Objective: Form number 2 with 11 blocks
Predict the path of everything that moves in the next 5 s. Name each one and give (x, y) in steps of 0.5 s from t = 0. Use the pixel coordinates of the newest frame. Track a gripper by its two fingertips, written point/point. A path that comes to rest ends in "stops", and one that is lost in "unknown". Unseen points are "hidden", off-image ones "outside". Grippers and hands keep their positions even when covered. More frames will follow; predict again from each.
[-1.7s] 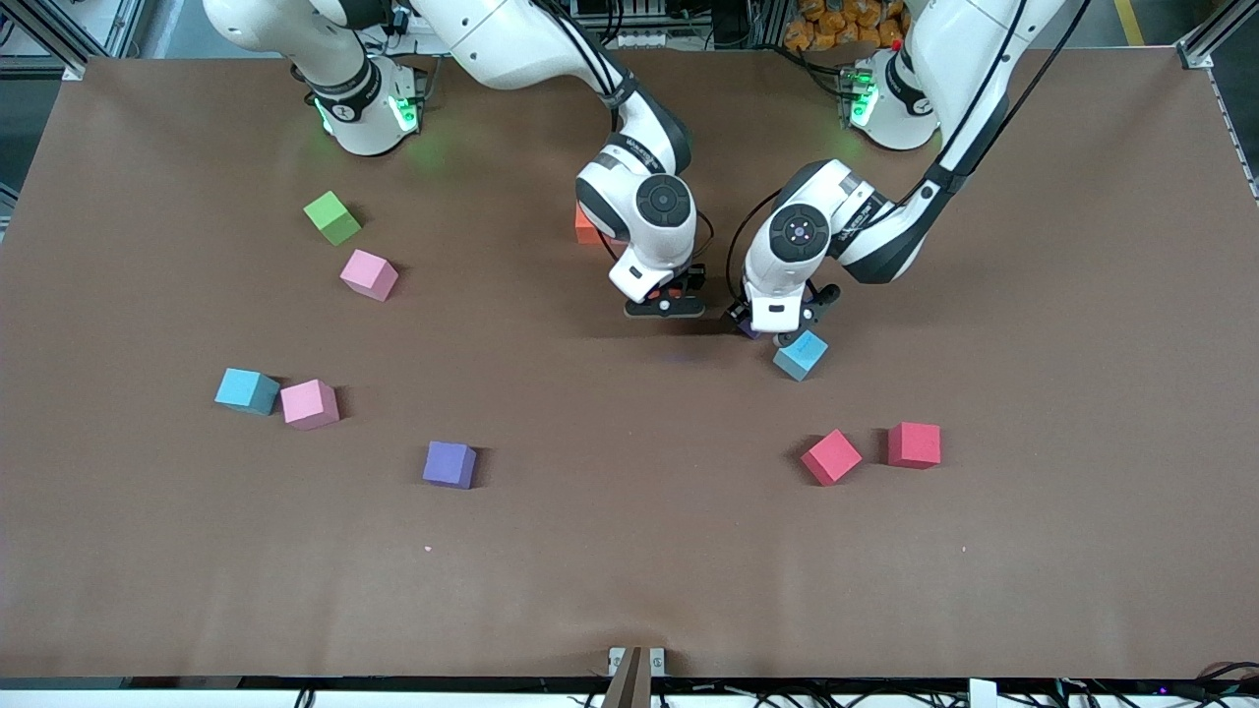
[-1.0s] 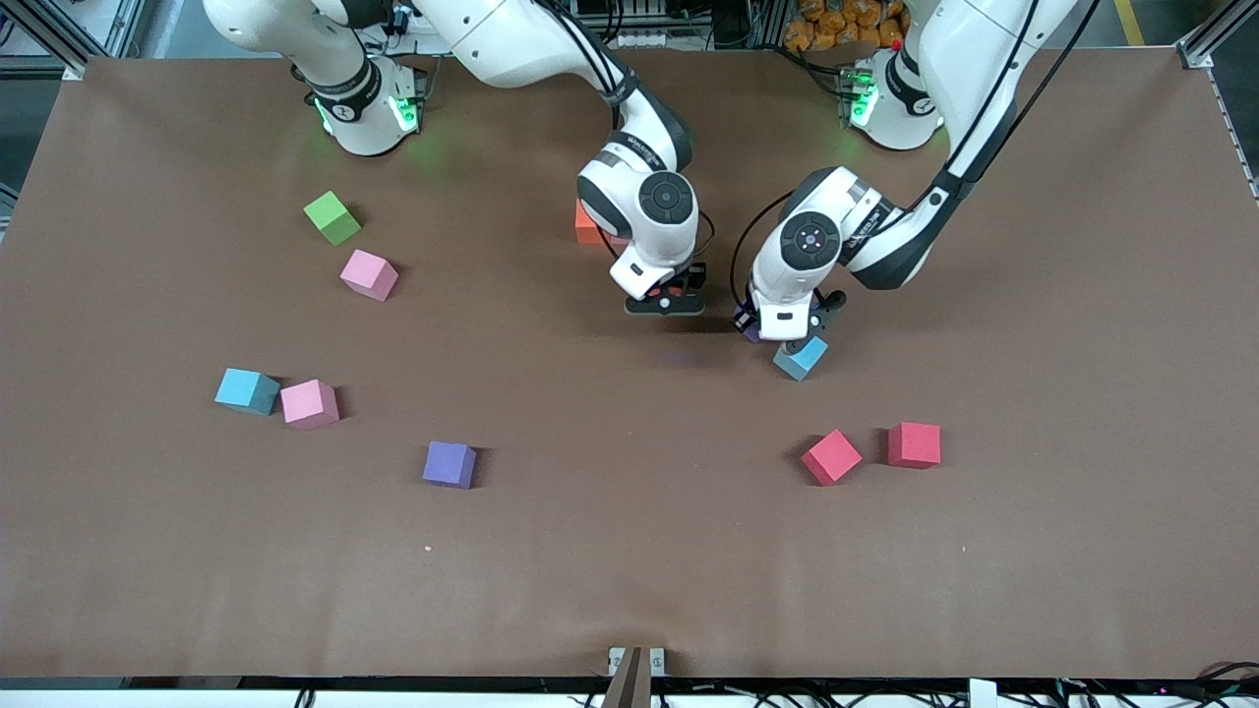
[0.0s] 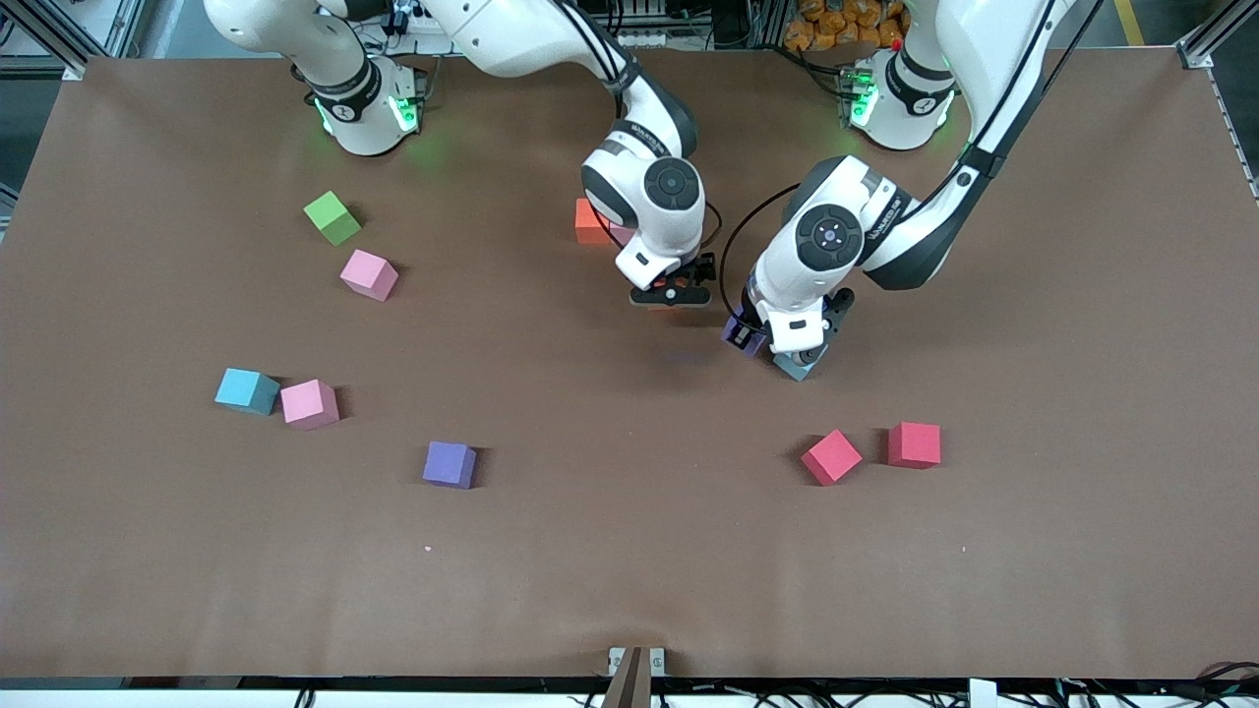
purple block: (744, 332) (726, 316) (702, 298) (661, 289) (634, 296) (617, 284) (615, 279) (621, 279) (630, 284) stops
purple block: (449, 464) (449, 464) (449, 464) (449, 464) (449, 464) (449, 464) (449, 464) (449, 462) (450, 434) (456, 406) (460, 391)
robot's left gripper: (737, 337)/(753, 312) (721, 323)/(737, 297) (694, 300)/(707, 273) (656, 296)/(659, 266) (632, 312)/(627, 284) (610, 292)/(609, 265) (609, 286)/(612, 260) (614, 286)/(618, 260) (626, 296)/(627, 270) (626, 296)/(628, 269) (623, 302)/(627, 256)
robot's right gripper: (646, 282)/(694, 282) (636, 268)/(688, 268) (544, 312)/(599, 312) (438, 382)/(492, 388) (413, 435)/(467, 437) (409, 472)/(463, 470) (420, 472)/(472, 470) (433, 470)/(465, 469) (435, 443)/(466, 434) (445, 413)/(472, 393) (453, 397)/(471, 369)

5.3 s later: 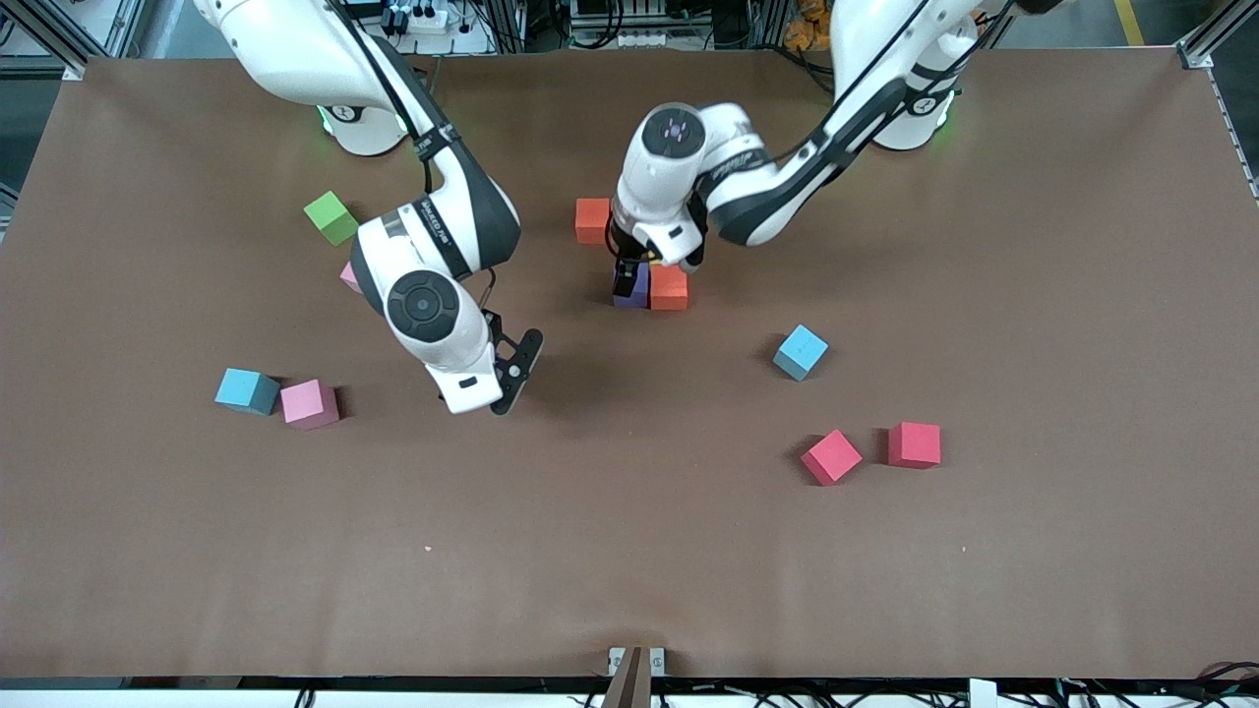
purple block: hidden hidden (546, 325) (562, 312) (578, 298) (586, 292) (588, 289) stops
robot's left gripper: (618, 290)/(624, 243) (662, 294)/(667, 246) (757, 333)/(768, 279) (809, 352)/(819, 299) (801, 352)/(813, 301) (791, 352)/(816, 306) (793, 355)/(822, 312) (786, 367)/(815, 325) (782, 371)/(810, 330) (785, 370)/(802, 344) (776, 375)/(796, 352)
robot's right gripper: (473, 383)/(488, 354) (485, 373)/(496, 343) (559, 335)/(564, 304) (582, 319)/(581, 290) (587, 310)/(585, 283) (592, 303)/(590, 276) (595, 302)/(593, 276) (595, 303)/(593, 276) (596, 302)/(594, 276) (598, 302)/(597, 275) (599, 309)/(597, 264)

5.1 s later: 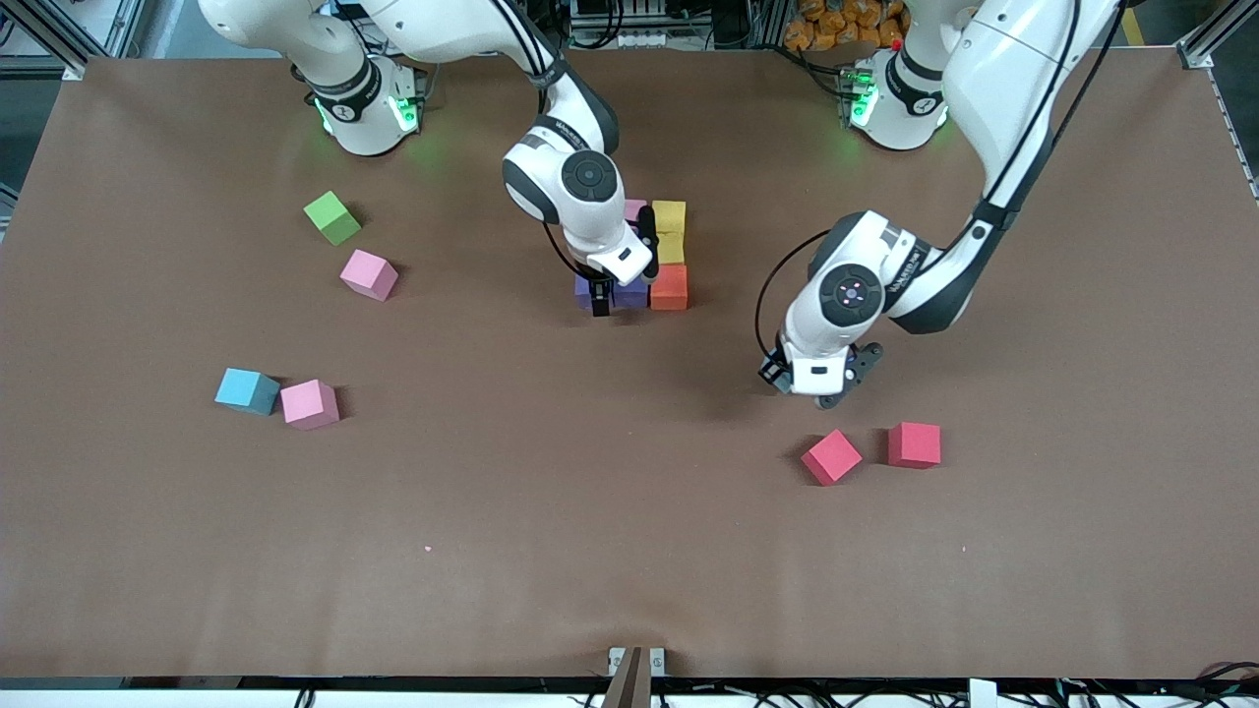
light blue block: (789, 370) (744, 363) (699, 362) hidden hidden hidden hidden hidden hidden hidden hidden
pink block: (309, 403) (309, 403) (309, 403) (309, 403) (309, 403) (310, 406) (311, 407) (312, 410) (321, 416) (341, 420) (354, 421)
robot's left gripper: (772, 372)/(792, 350) (730, 358)/(755, 341) (681, 355)/(709, 342) (630, 345)/(659, 334) (614, 341)/(645, 334) (593, 339)/(623, 332) (584, 331)/(613, 326) (579, 321)/(608, 317) stops
robot's right gripper: (600, 308)/(598, 264) (587, 301)/(586, 255) (520, 321)/(531, 271) (334, 389)/(375, 347) (271, 412)/(322, 391) (280, 418)/(329, 401) (286, 412)/(333, 397) (291, 412)/(332, 398) (307, 422)/(339, 412) (328, 424)/(361, 416) (345, 421)/(377, 415)

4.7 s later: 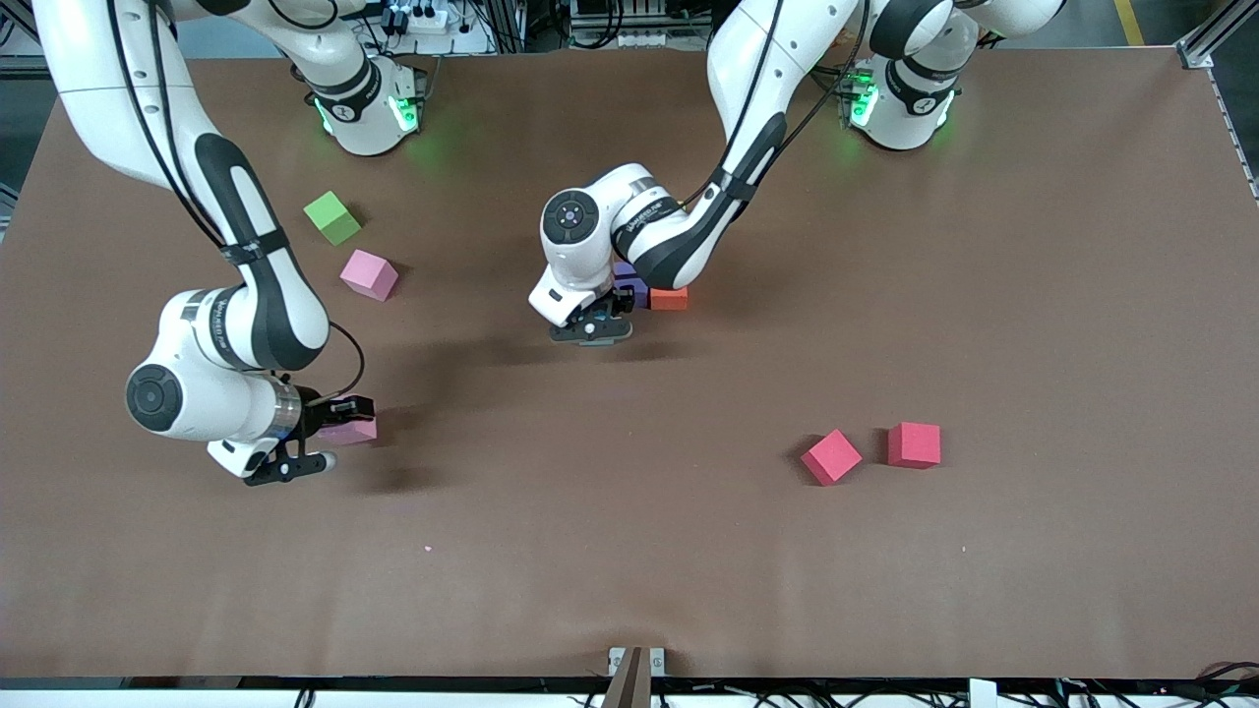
pink block: (348, 421) (356, 421) (356, 421) (405, 413) (464, 402) (538, 391) (577, 387) (587, 379) (592, 374) stops
robot's left gripper: (580, 319)/(609, 316) (580, 318)/(609, 316) (565, 330)/(615, 326) (599, 358)/(655, 347) (732, 376)/(791, 355) (849, 417)/(905, 395) (858, 451)/(907, 424) (833, 471)/(876, 441) (823, 468)/(864, 437) (818, 473)/(859, 443) (816, 475)/(851, 449)
robot's right gripper: (337, 422)/(370, 415) (345, 421)/(377, 415) (345, 421)/(377, 415) (369, 417)/(402, 413) (450, 399)/(484, 397) (523, 384)/(557, 382) (563, 382)/(596, 382) (569, 379)/(602, 377) (573, 375)/(607, 375) (576, 366)/(609, 366) (578, 366)/(611, 366)

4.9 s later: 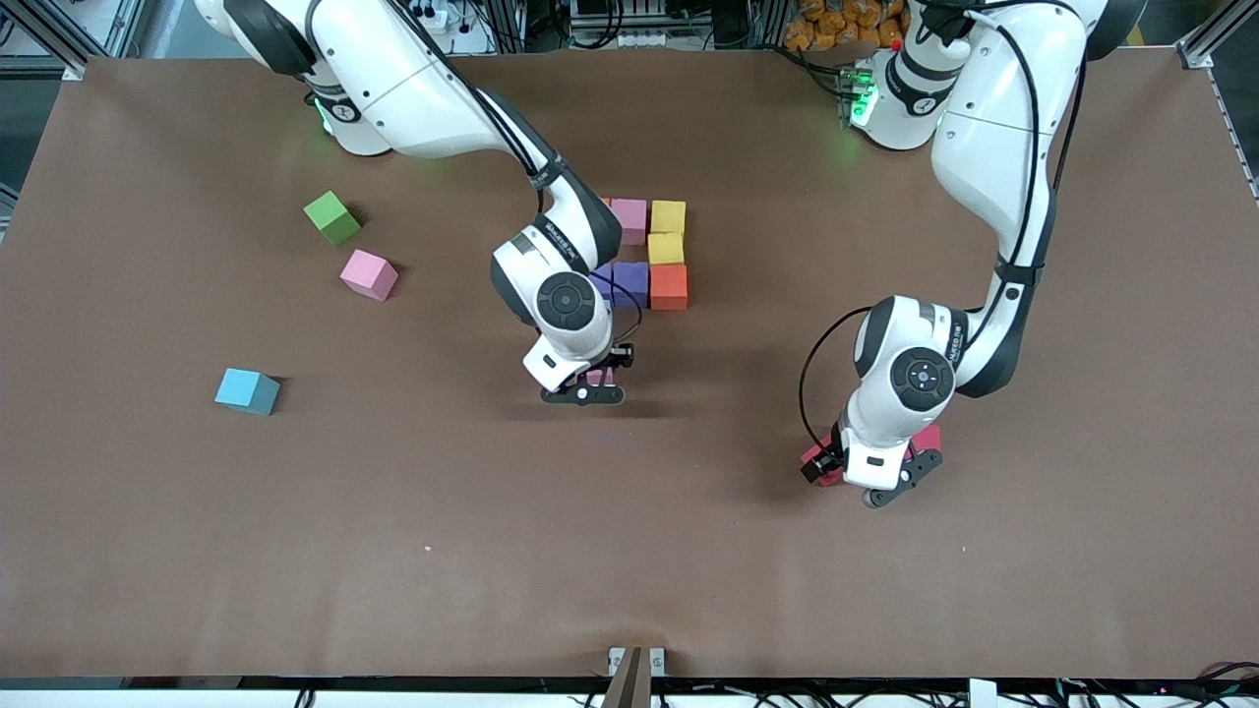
red block: (830, 458) (816, 457) (777, 433) (740, 407) (708, 384) (696, 375) (692, 368) (688, 349) (680, 344) (666, 342) (656, 346)
robot's left gripper: (815, 475)/(853, 448) (808, 472)/(831, 450) (769, 450)/(788, 424) (731, 419)/(744, 390) (704, 399)/(711, 368) (699, 394)/(703, 363) (693, 386)/(695, 354) (691, 364)/(693, 332) (682, 355)/(681, 324) (668, 356)/(667, 324) (658, 359)/(660, 328)
robot's right gripper: (577, 366)/(610, 366) (578, 365)/(610, 365) (582, 358)/(614, 357) (581, 355)/(614, 355) (579, 356)/(612, 355) (570, 356)/(608, 356) (565, 361)/(615, 362) (526, 371)/(581, 376) (387, 405)/(438, 427) (266, 415)/(318, 429) (215, 409)/(268, 414)

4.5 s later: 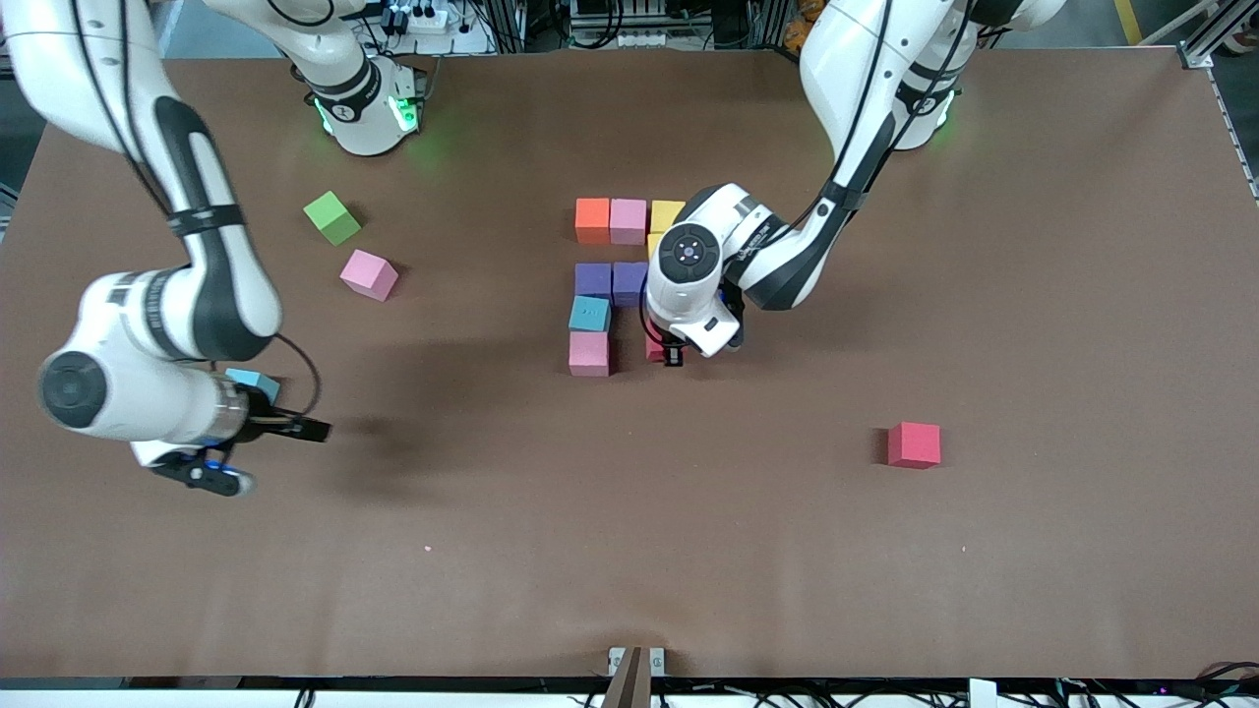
red block: (667, 342) (657, 346) (646, 350) (636, 354) (628, 360) stops
light blue block: (248, 391) (248, 391) (248, 391) (248, 391) (254, 387) (253, 388) (251, 389) (250, 389) (248, 389) (263, 395) (328, 397)
robot's left gripper: (669, 356)/(668, 324) (659, 359)/(661, 328) (645, 366)/(648, 336) (639, 374)/(642, 344) (631, 382)/(635, 352) (628, 386)/(631, 356) (626, 384)/(630, 353) (612, 383)/(618, 336) (615, 372)/(628, 321) (693, 394)/(713, 342) (840, 407)/(867, 357)
robot's right gripper: (271, 415)/(323, 430) (219, 409)/(272, 415) (221, 398)/(271, 400) (218, 393)/(269, 393) (207, 386)/(259, 386) (210, 382)/(260, 383) (223, 382)/(271, 386) (225, 380)/(272, 386) (233, 379)/(273, 385) (248, 385)/(277, 390) (314, 386)/(343, 395)

